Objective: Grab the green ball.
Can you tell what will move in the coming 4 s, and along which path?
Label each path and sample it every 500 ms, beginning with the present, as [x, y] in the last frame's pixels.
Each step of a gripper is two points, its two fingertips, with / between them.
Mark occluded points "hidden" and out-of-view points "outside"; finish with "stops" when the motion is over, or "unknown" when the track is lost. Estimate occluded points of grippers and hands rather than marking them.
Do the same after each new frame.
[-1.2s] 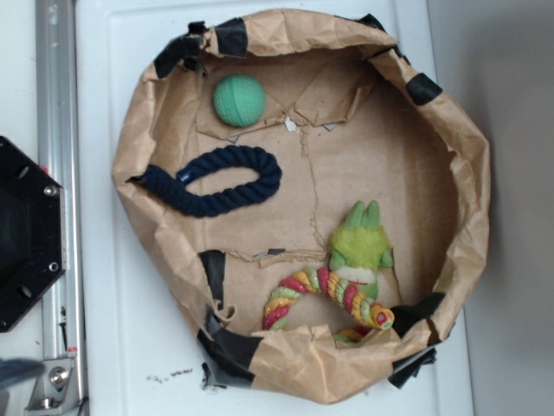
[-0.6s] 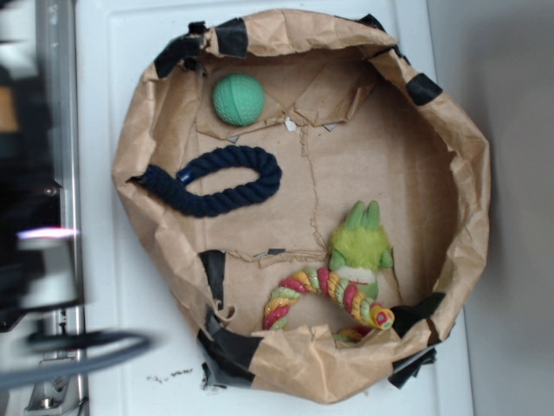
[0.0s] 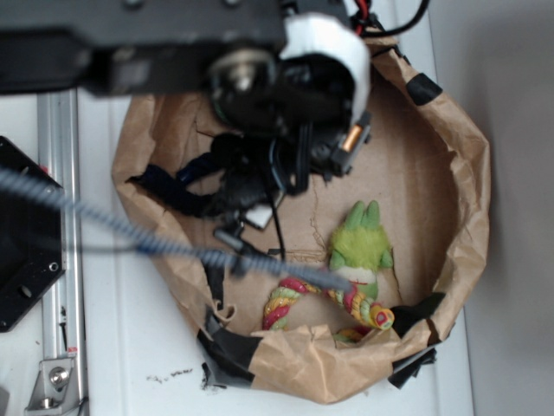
black robot gripper: [244, 106]/[327, 149] [242, 91]/[324, 134] [235, 90]/[312, 134] [220, 91]/[292, 135] [209, 92]/[277, 133] [218, 89]/[278, 127] [245, 112]/[299, 144] [272, 134]/[320, 161] [293, 179]/[346, 206]

